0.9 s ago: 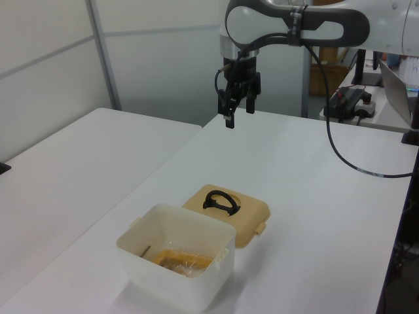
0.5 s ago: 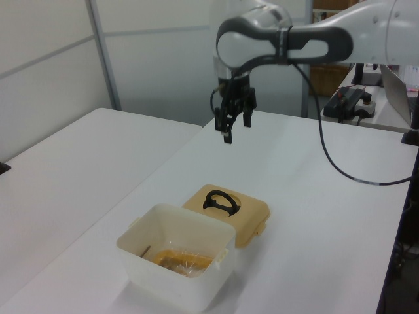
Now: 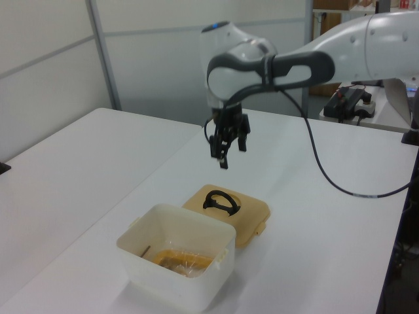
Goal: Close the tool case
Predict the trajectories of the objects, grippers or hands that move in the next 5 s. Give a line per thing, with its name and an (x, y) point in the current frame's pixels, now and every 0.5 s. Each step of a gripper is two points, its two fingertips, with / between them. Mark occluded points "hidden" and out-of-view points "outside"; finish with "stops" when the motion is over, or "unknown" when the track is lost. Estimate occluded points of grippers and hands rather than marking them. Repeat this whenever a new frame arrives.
tan tool case lid with black handle: (225, 215) (225, 215) (225, 215) (224, 217) (236, 194) (245, 166) (230, 169) (206, 195) (196, 201) (189, 213) (177, 228)
gripper: (243, 152)/(225, 168) (232, 175)/(214, 191) (225, 191)/(208, 208) (219, 195)/(212, 202) (226, 186)/(224, 188) (241, 145)/(239, 147) (228, 145)/(226, 146) (202, 168)/(200, 170) (190, 173)/(188, 176) (184, 185)/(181, 187) (171, 200)/(169, 203)

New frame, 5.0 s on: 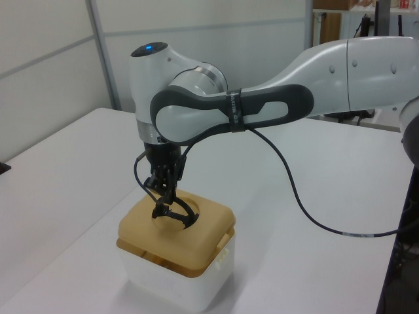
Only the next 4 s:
gripper: (171, 200)/(169, 203) (171, 200)/(168, 203) (170, 195)/(168, 197) (173, 192)/(170, 195) (172, 195)/(170, 197) (171, 203)/(166, 208) (177, 194)/(159, 213) (190, 175)/(169, 197) (223, 136)/(205, 155)

